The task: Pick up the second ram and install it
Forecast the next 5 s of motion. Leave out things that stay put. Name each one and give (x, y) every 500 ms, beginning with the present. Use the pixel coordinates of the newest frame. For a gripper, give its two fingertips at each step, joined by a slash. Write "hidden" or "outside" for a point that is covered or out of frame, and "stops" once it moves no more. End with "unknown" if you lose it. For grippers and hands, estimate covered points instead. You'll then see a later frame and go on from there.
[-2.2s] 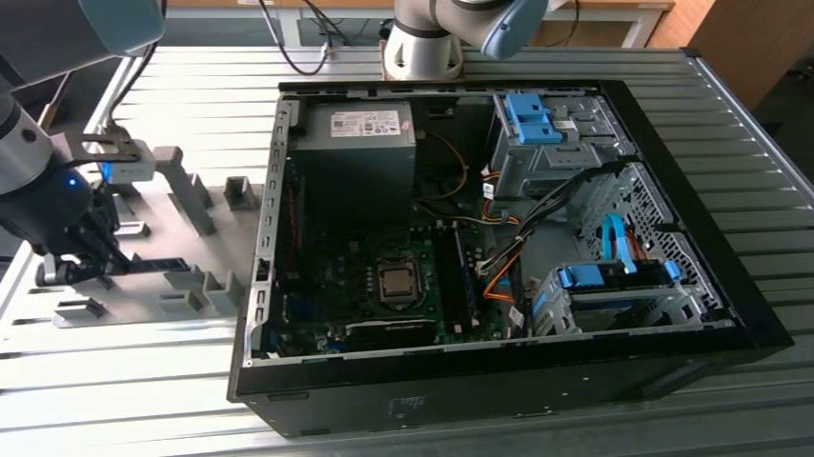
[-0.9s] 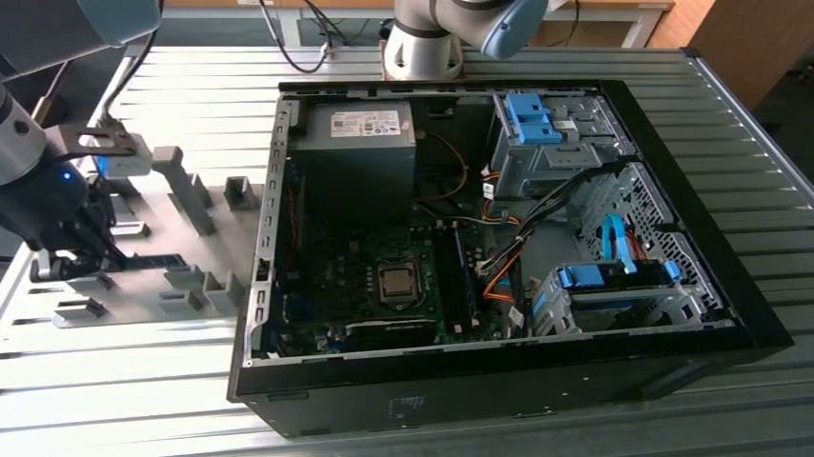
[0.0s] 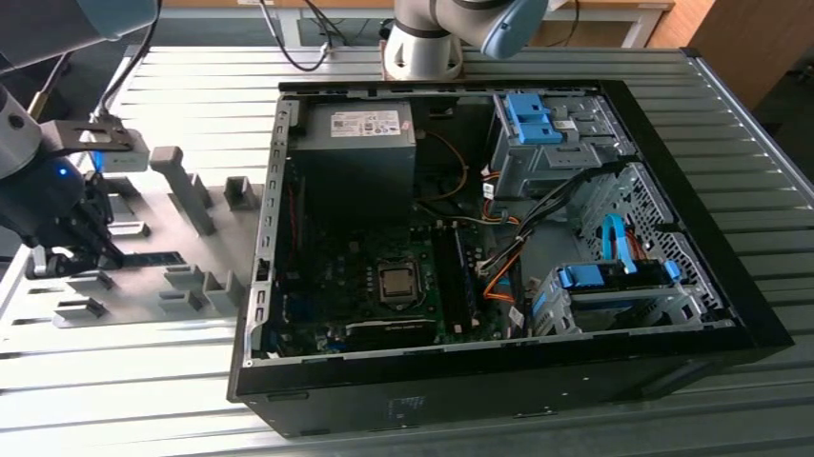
blue RAM stick: (120, 261) (118, 260) (116, 258) (115, 257) (113, 255) (112, 254) (111, 253) (109, 251) (107, 249) stops
gripper: (115, 263)/(114, 266) (114, 262)/(113, 265) (113, 261)/(112, 264) (111, 259)/(110, 262) (110, 258)/(109, 261) (109, 256)/(108, 260) (107, 255)/(106, 258) (106, 254)/(105, 257) stops

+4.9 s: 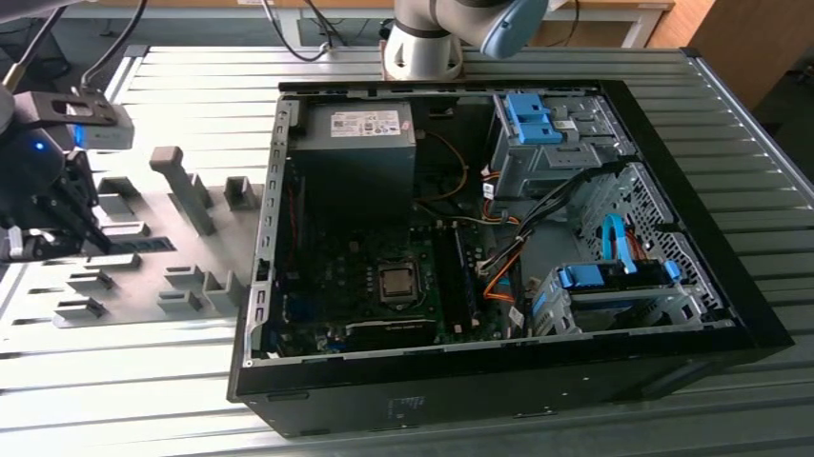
blue RAM stick: (104, 246) (102, 244) (100, 243) (98, 241) (96, 238) (93, 235) (91, 233) (88, 230) (85, 228) (81, 225) (78, 222)
gripper: (102, 250)/(101, 253) (101, 249)/(100, 252) (99, 247)/(98, 250) (97, 245)/(96, 248) (95, 243)/(94, 246) (93, 240)/(91, 243) (90, 238)/(89, 241) (88, 235)/(86, 238) (85, 232)/(84, 236) (82, 229)/(81, 233) (79, 226)/(78, 230)

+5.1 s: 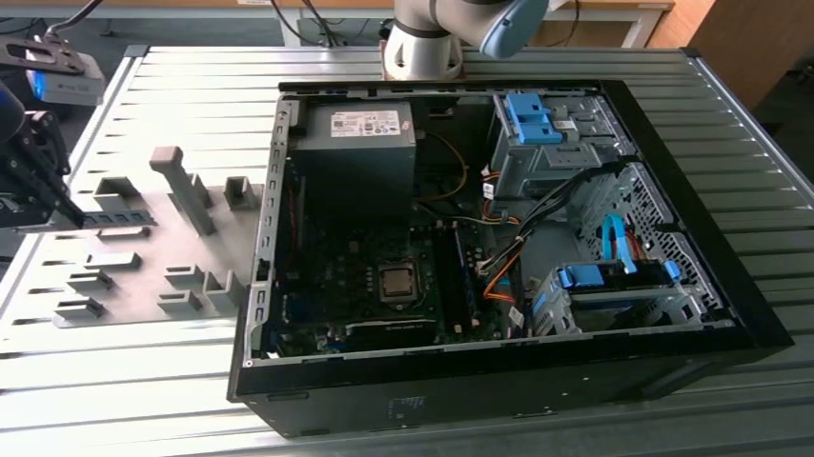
blue RAM stick: (78, 221) (73, 216) (69, 212) (65, 207) (61, 203) (56, 198) (50, 192) (43, 185) (36, 178) (29, 171) (20, 162)
gripper: (78, 225)/(77, 229) (75, 222)/(74, 226) (72, 219)/(70, 222) (67, 214)/(65, 217) (62, 209)/(61, 213) (57, 204)/(55, 207) (52, 199)/(50, 202) (46, 193)/(45, 197) (39, 186)/(38, 190) (33, 180)/(31, 183) (31, 178)/(29, 181)

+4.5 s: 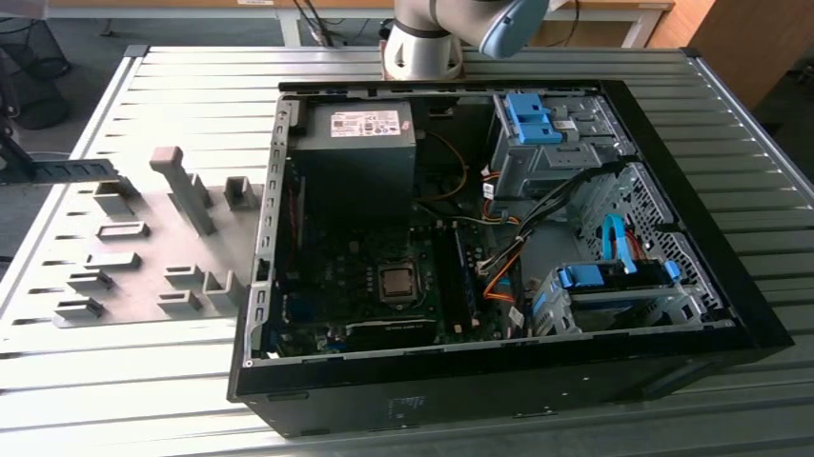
blue RAM stick: (29, 171) (20, 162) (12, 152) (3, 143) (0, 140) (1, 140) (3, 140) (8, 140) (14, 139) (20, 139) (26, 138)
gripper: (33, 180)/(31, 183) (31, 178)/(29, 181) (23, 170)/(21, 173) (9, 156)/(7, 160) (4, 150)/(1, 154) (3, 150)/(1, 154) (6, 150)/(4, 154) (12, 150)/(10, 153) (18, 150)/(16, 153) (24, 149)/(22, 153) (30, 149)/(28, 153)

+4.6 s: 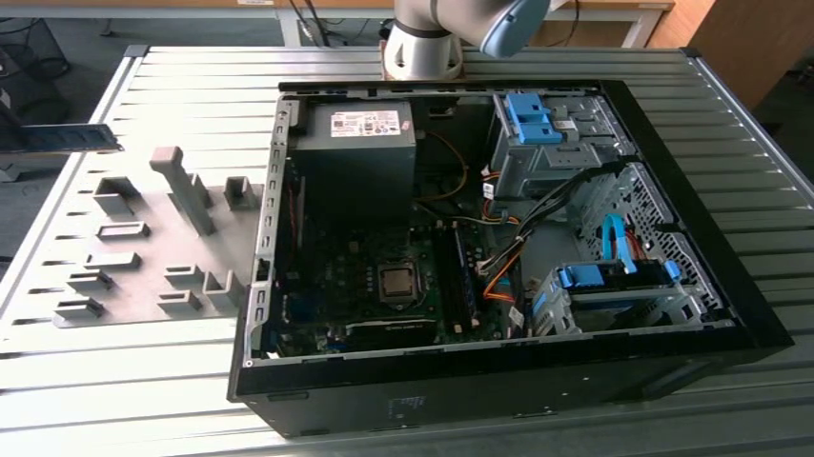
blue RAM stick: (22, 138) (27, 138) (33, 138) (38, 138) (44, 138) (50, 138) (55, 138) (61, 138) (66, 138) (71, 138) (78, 138)
gripper: (26, 149)/(24, 153) (31, 149)/(29, 153) (37, 149)/(35, 153) (43, 149)/(41, 153) (48, 149)/(46, 153) (53, 149)/(51, 153) (59, 149)/(57, 153) (64, 149)/(62, 153) (69, 149)/(68, 153) (75, 149)/(74, 153) (81, 149)/(80, 152)

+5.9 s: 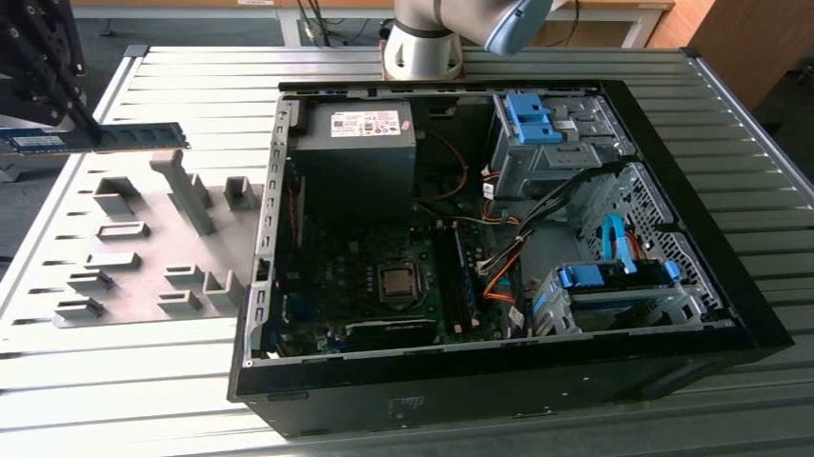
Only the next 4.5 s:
blue RAM stick: (94, 137) (113, 137) (132, 136) (152, 136) (171, 135) (191, 135) (211, 135) (230, 135) (244, 133) (260, 133)
gripper: (95, 148)/(94, 152) (110, 148)/(109, 152) (129, 148)/(128, 152) (150, 148)/(149, 151) (169, 147)/(168, 151) (187, 147)/(186, 151) (205, 147)/(204, 150) (223, 146)/(222, 150) (239, 146)/(238, 150) (254, 146)/(254, 150)

